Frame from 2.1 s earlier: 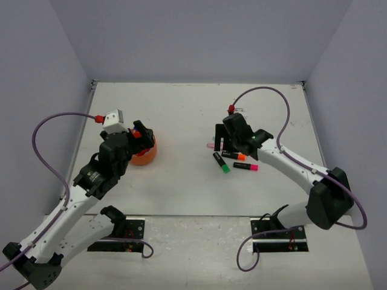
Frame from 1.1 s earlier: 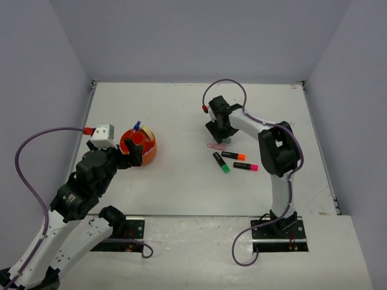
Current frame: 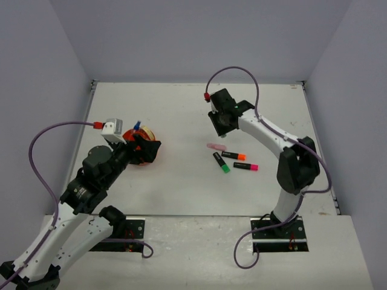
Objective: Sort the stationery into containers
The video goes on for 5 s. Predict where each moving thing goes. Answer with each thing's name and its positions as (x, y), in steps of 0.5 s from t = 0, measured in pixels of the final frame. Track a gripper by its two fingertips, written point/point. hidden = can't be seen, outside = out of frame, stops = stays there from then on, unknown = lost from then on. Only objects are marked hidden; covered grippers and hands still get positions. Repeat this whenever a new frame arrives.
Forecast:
pale green translucent eraser: (220, 130) (185, 145) (179, 146) (178, 139) hidden hidden hidden hidden (135, 156) hidden hidden
robot's left gripper: (140, 141)/(159, 142) (170, 134)/(180, 135) (178, 137)/(184, 138) (171, 129)/(172, 129) (141, 134)/(142, 134) (136, 144)/(137, 144) (133, 145)/(137, 143) (128, 147)/(146, 139) (119, 136)/(140, 129) (116, 142)/(139, 137) (117, 142)/(140, 139)
robot's right gripper: (219, 133)/(224, 131) (186, 153)/(190, 150) (181, 152)/(186, 149) (176, 153)/(196, 139) (200, 161)/(221, 151) (202, 165)/(222, 155) (199, 166)/(219, 156) (200, 162)/(219, 154) (207, 147)/(218, 143) (212, 147)/(223, 141) (215, 146)/(218, 144)

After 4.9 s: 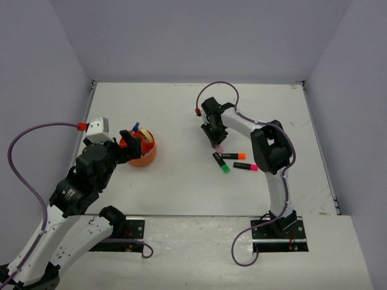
pink translucent eraser: (217, 146) (206, 144) (187, 155) (181, 153) (168, 143) hidden hidden hidden hidden hidden hidden
robot's left gripper: (116, 142)/(139, 138) (145, 143)/(163, 144) (171, 140)/(179, 144) (180, 143)/(180, 143) (156, 131)/(157, 131) (136, 137)/(137, 137) (133, 145)/(134, 145) (133, 143)/(134, 143) (133, 142)/(133, 142) (129, 146)/(135, 143) (120, 142)/(139, 132)
robot's right gripper: (215, 146)/(218, 145) (203, 143)/(206, 140) (183, 156)/(186, 152) (179, 152)/(182, 149) (186, 156)/(204, 143) (203, 158)/(224, 147) (205, 160)/(225, 149) (205, 161)/(225, 150) (205, 161)/(225, 151) (204, 163)/(223, 152) (205, 165)/(224, 155)

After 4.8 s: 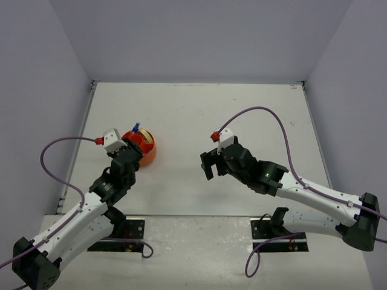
black highlighter with green cap: hidden hidden (221, 163) (219, 163) (198, 164) (182, 163) (175, 156) (151, 145) hidden hidden hidden
robot's left gripper: (128, 145)/(135, 141) (115, 139)/(135, 129) (103, 141)/(126, 137) (107, 147)/(130, 144) (140, 147)/(159, 148) (166, 147)/(178, 148) (177, 147)/(178, 147) (134, 127)/(135, 127) (122, 126)/(123, 126) (124, 130)/(124, 130) (118, 136)/(127, 130)
robot's right gripper: (202, 165)/(222, 154) (213, 169)/(227, 162) (217, 171)/(227, 166) (218, 169)/(226, 166) (207, 171)/(210, 169) (182, 165)/(186, 162) (180, 166)/(185, 161) (195, 168)/(214, 157) (208, 168)/(227, 157) (210, 169)/(229, 159) (211, 169)/(230, 160)

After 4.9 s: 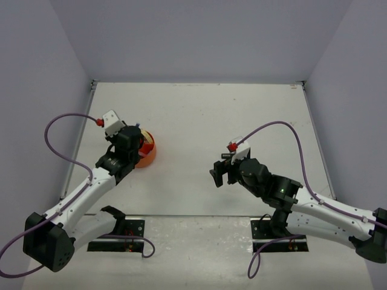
robot's left gripper: (121, 134)/(126, 131) (109, 138)/(127, 126) (104, 140)/(125, 131) (106, 147)/(128, 139) (107, 148)/(129, 141) stops
robot's right gripper: (210, 170)/(230, 160) (224, 162)/(245, 161) (235, 148)/(250, 157) (243, 150)/(249, 161) (251, 166)/(254, 176) (252, 160)/(254, 170) (255, 157)/(257, 167) (257, 159)/(257, 162) (258, 161)/(258, 161) (255, 162)/(256, 166) (254, 156)/(259, 165)

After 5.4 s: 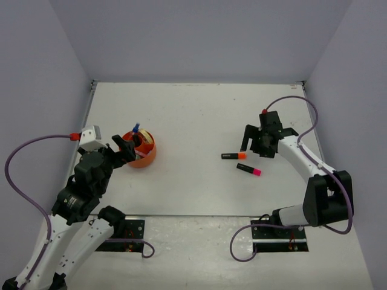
black highlighter with pink cap: (249, 169) (249, 169) (249, 169) (247, 170) (237, 171) (212, 168) (193, 162) (190, 157) hidden hidden hidden
robot's left gripper: (110, 148)/(132, 142) (112, 148)/(135, 142) (113, 147)/(135, 142) (113, 147)/(135, 142) (113, 147)/(135, 142) (149, 144)/(165, 142) (182, 149)/(193, 150) (192, 149)/(193, 149) (143, 121)/(144, 120) (125, 124)/(126, 123) (124, 125)/(125, 125)
robot's right gripper: (242, 150)/(260, 155) (241, 159)/(259, 161) (240, 173)/(257, 169) (242, 170)/(249, 168) (233, 178)/(238, 175) (203, 165)/(207, 161) (189, 157)/(194, 154) (188, 158)/(193, 154) (203, 156)/(226, 148) (212, 161)/(235, 154) (212, 163)/(234, 156)

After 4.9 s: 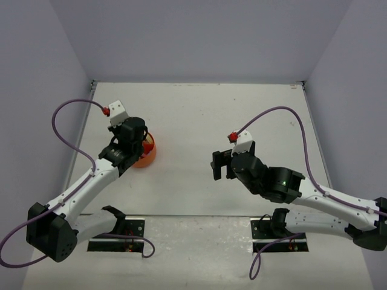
black highlighter with orange cap: hidden hidden (233, 156) (233, 156) (234, 158) (223, 158) (192, 159) (192, 158) (159, 132) hidden hidden
robot's left gripper: (123, 126)/(124, 125) (120, 133)/(130, 127) (116, 128)/(138, 120) (113, 138)/(137, 135) (116, 142)/(139, 141) (137, 141)/(156, 142) (177, 145)/(188, 147) (191, 146)/(191, 146) (157, 121)/(159, 121) (125, 123)/(126, 122) (127, 125)/(128, 124)
robot's right gripper: (212, 163)/(234, 155) (216, 157)/(238, 153) (226, 153)/(246, 147) (227, 159)/(237, 146) (230, 160)/(234, 155) (220, 158)/(223, 155) (189, 159)/(191, 155) (189, 157)/(192, 153) (195, 156)/(213, 142) (209, 161)/(228, 147) (209, 162)/(228, 148)

